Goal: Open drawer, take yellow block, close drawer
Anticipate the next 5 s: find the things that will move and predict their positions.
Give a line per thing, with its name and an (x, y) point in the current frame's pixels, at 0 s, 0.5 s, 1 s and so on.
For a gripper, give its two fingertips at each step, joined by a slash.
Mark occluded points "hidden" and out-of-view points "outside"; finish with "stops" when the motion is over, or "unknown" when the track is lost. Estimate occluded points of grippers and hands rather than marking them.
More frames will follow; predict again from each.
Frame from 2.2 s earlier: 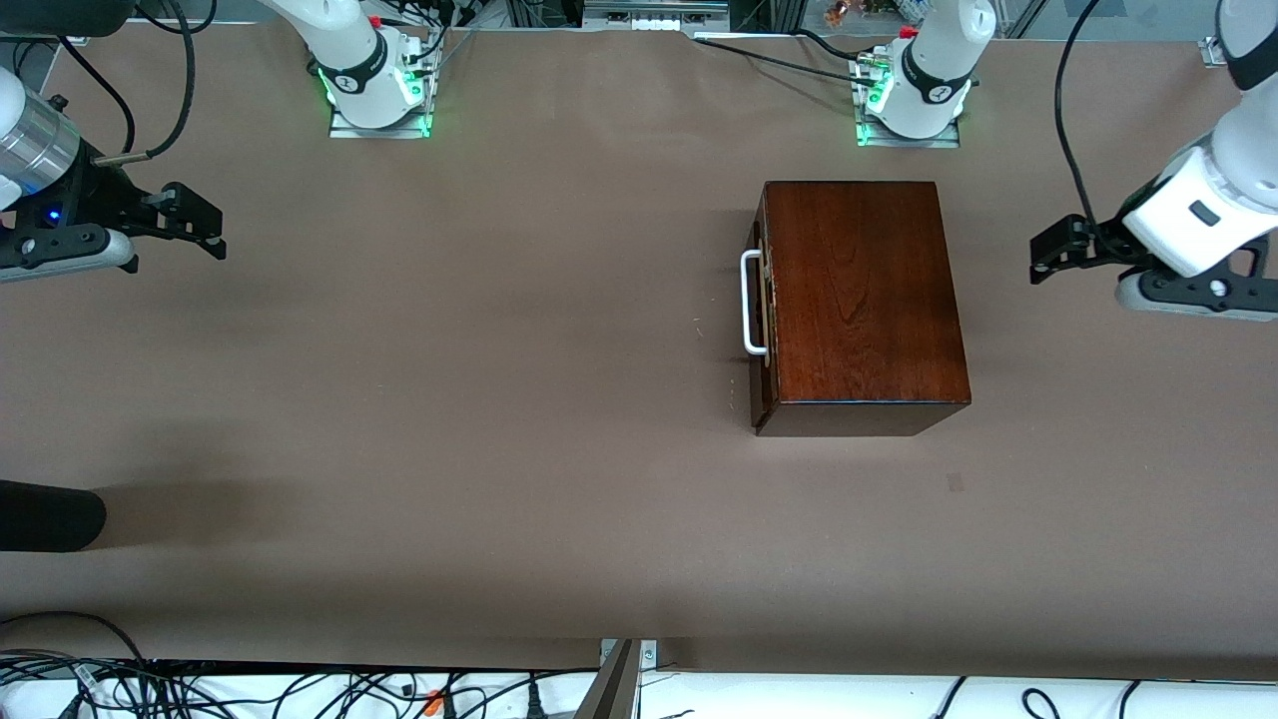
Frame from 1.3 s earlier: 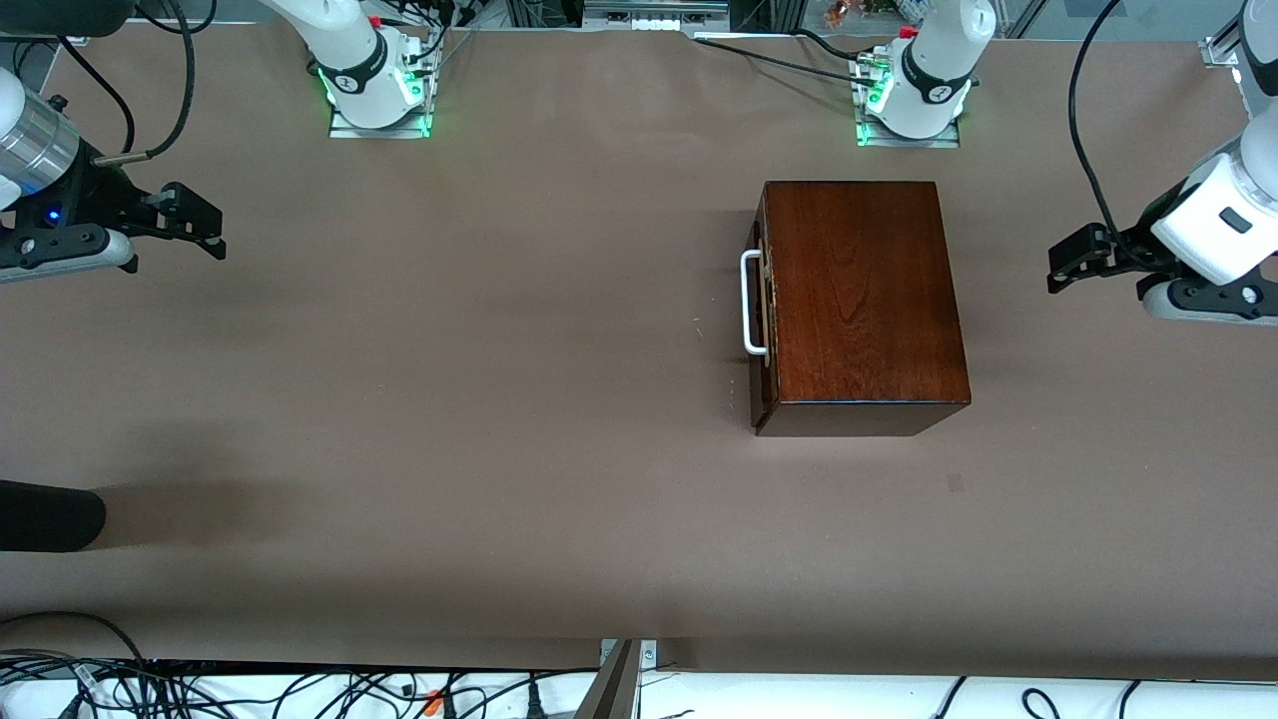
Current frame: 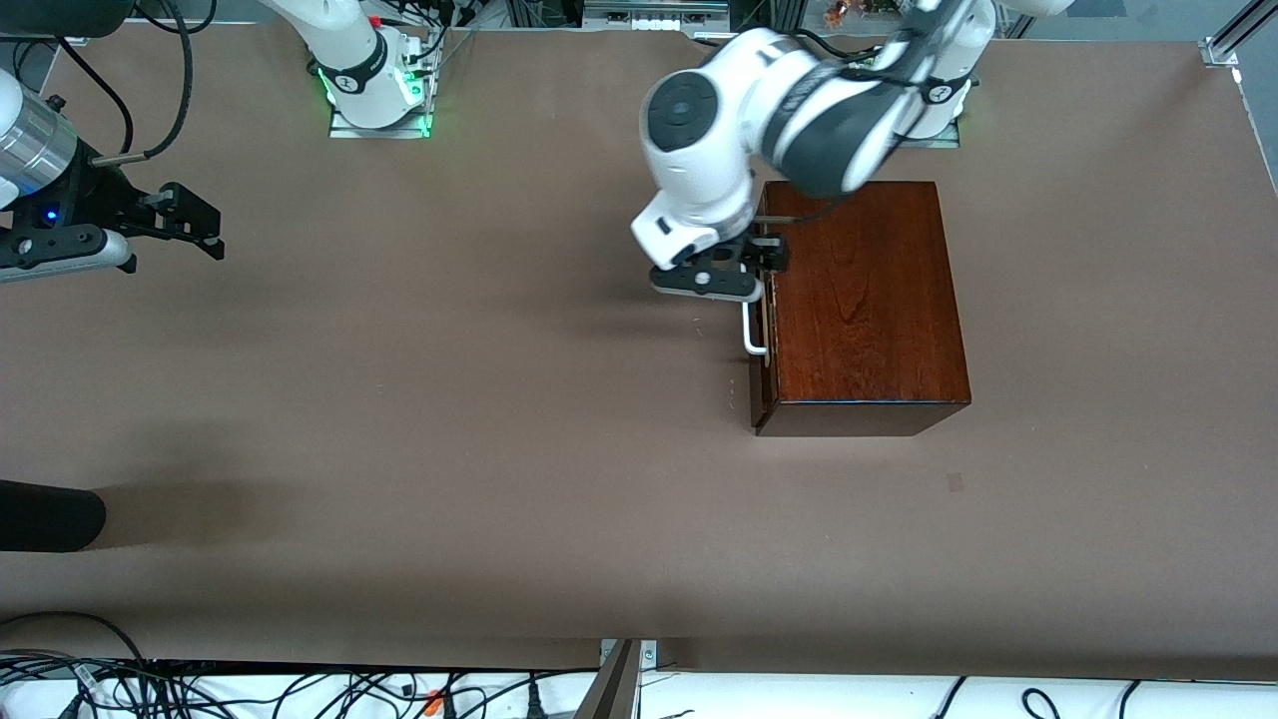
robot's left gripper: (703, 268)/(766, 274) (686, 287)/(741, 285) (694, 305)/(747, 302) (698, 310)/(750, 307) (693, 313)/(745, 307) (669, 314)/(723, 307) (650, 312)/(705, 306) stops
robot's right gripper: (137, 265)/(217, 253) (137, 265)/(217, 253) (137, 265)/(217, 253) (134, 265)/(214, 253) (128, 265)/(210, 253) (135, 297)/(218, 284) (134, 301)/(218, 288) (132, 301)/(215, 288) (131, 301)/(214, 288) (135, 301)/(218, 288) (147, 301)/(230, 287)

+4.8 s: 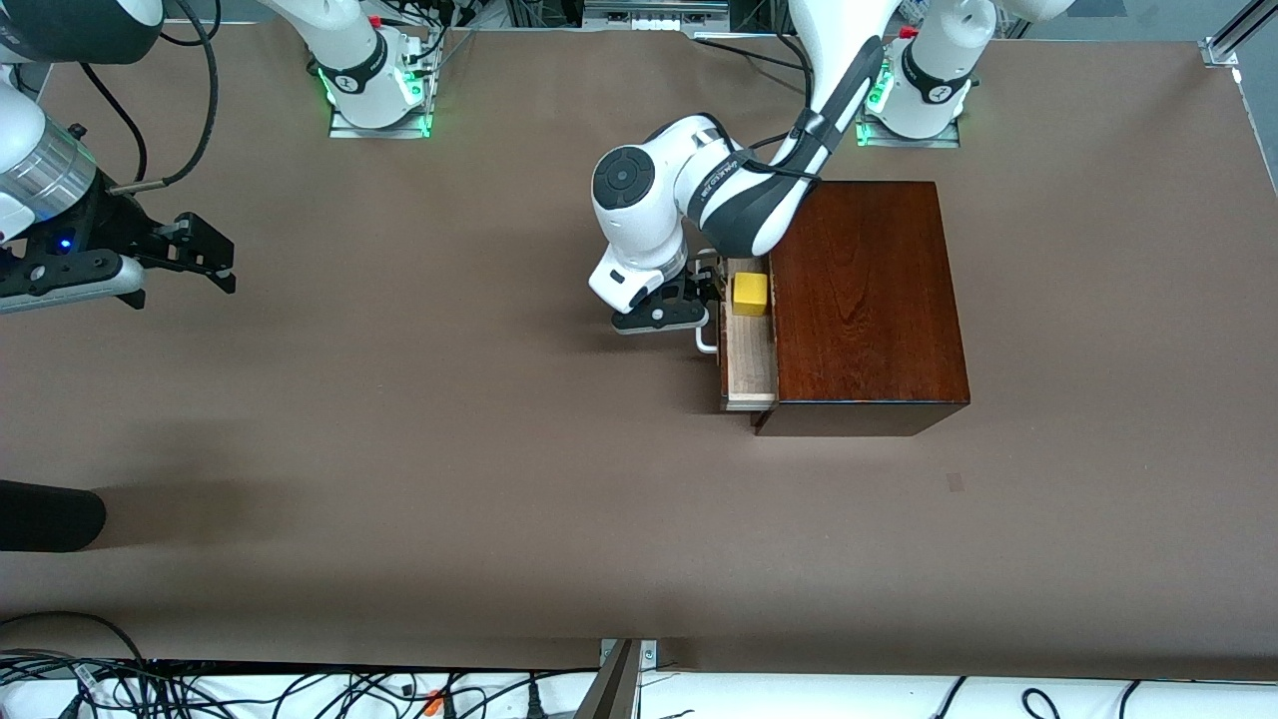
yellow block: (749, 292) (742, 292) (723, 290) stops
robot's left gripper: (646, 311)/(701, 306) (625, 303)/(680, 298) (615, 297)/(671, 293) (569, 257)/(627, 256) (575, 253)/(636, 252) (686, 256)/(760, 262) (925, 277)/(1014, 289) (1076, 256)/(1164, 264) (1069, 243)/(1156, 251) stops
robot's right gripper: (145, 301)/(228, 287) (148, 301)/(230, 287) (148, 301)/(230, 287) (147, 301)/(230, 287) (147, 301)/(230, 287) (152, 299)/(234, 284) (255, 270)/(331, 244) (401, 235)/(464, 191) (603, 267)/(630, 209) (689, 302)/(704, 249) (712, 302)/(720, 252)

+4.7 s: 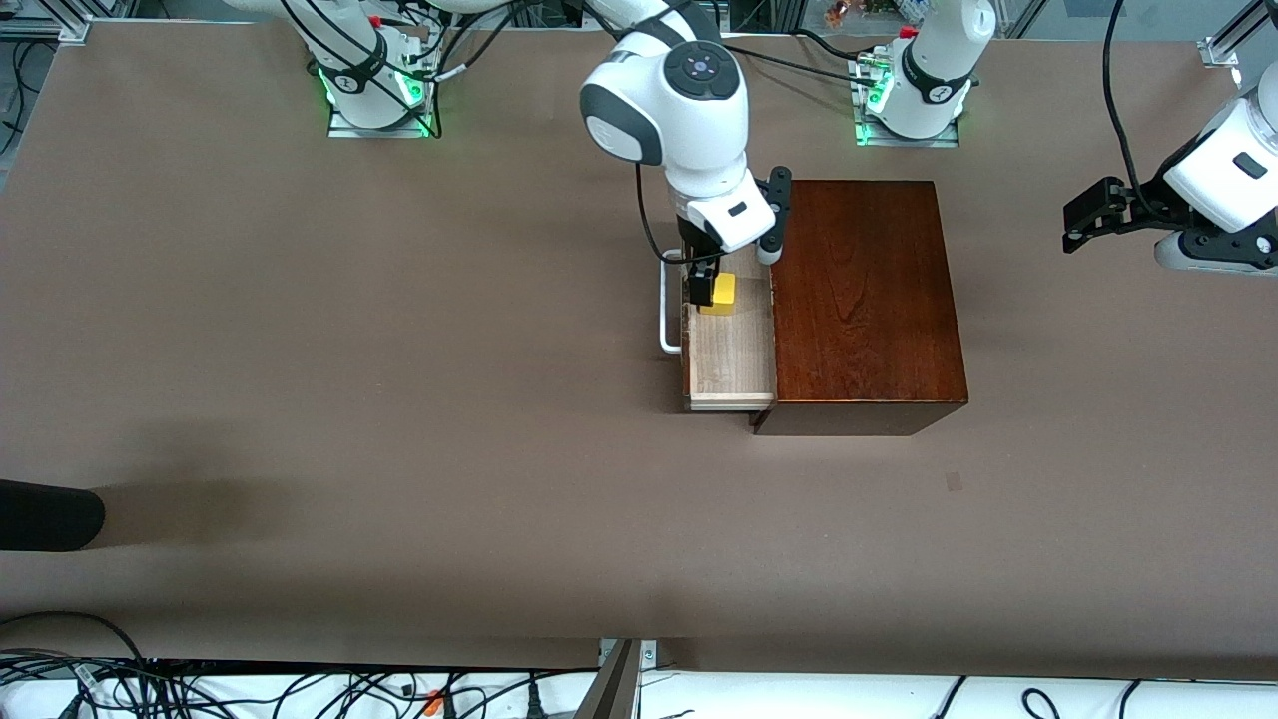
yellow block: (717, 292) (717, 292) (717, 292) (717, 292) (714, 282) (640, 283) (521, 303) (397, 327) (297, 349) (336, 362) (358, 368)
robot's left gripper: (1070, 244)/(1156, 251) (1069, 242)/(1155, 248) (1069, 241)/(1155, 248) (1070, 240)/(1156, 247) (1070, 240)/(1156, 246) (1070, 240)/(1156, 246) (1071, 240)/(1157, 246) (1071, 240)/(1157, 246) (998, 230)/(1080, 249) (821, 213)/(877, 261) (677, 241)/(698, 302)
robot's right gripper: (705, 302)/(716, 250) (714, 302)/(720, 253) (715, 311)/(721, 262) (714, 310)/(717, 277) (710, 301)/(715, 272) (644, 295)/(661, 261) (440, 304)/(473, 268) (265, 295)/(305, 269) (279, 355)/(314, 339) (323, 357)/(355, 351) (354, 370)/(384, 371)

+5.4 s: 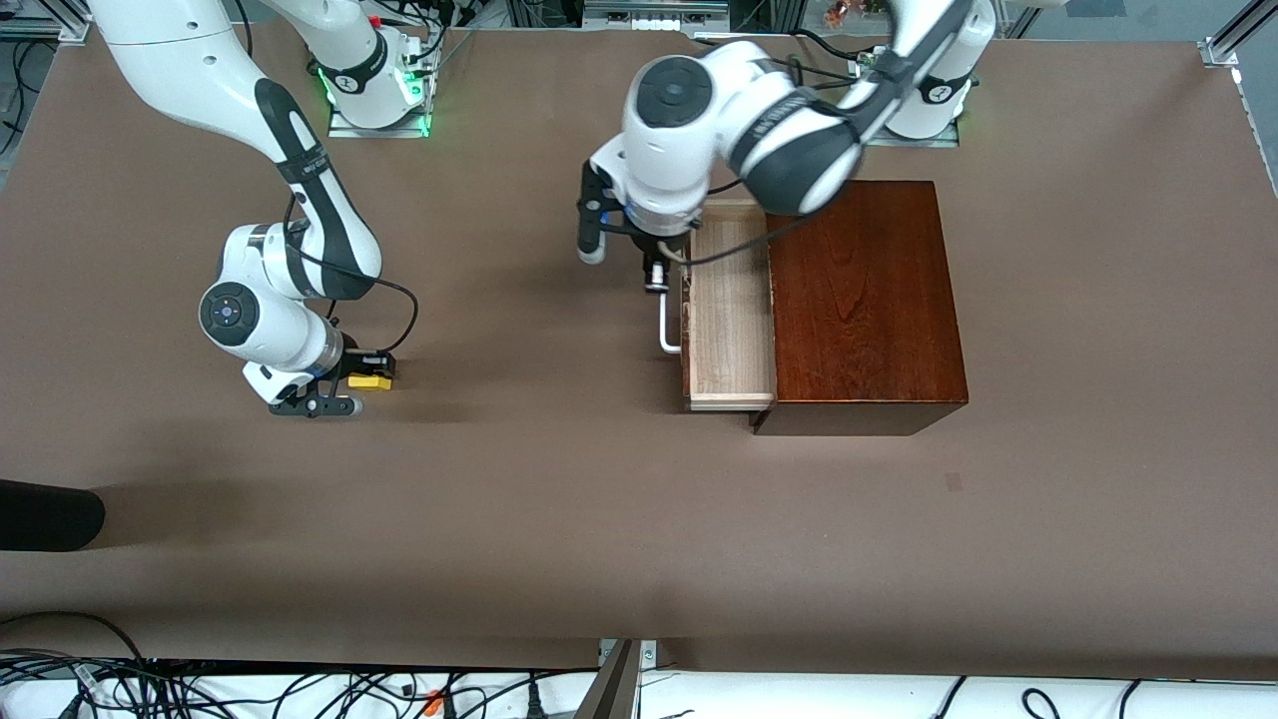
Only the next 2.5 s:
wooden drawer with white handle: (723, 304) (734, 304) (745, 304) (755, 304) stops
robot's left gripper: (655, 263)/(654, 291) (639, 283)/(638, 284) (673, 299)/(673, 300) (726, 300)/(726, 301) (737, 304)/(734, 322) (799, 235)/(822, 299)
robot's right gripper: (356, 373)/(386, 373) (323, 383)/(376, 383) (228, 304)/(295, 300) (162, 233)/(239, 227) (154, 240)/(234, 229) (145, 231)/(226, 218)

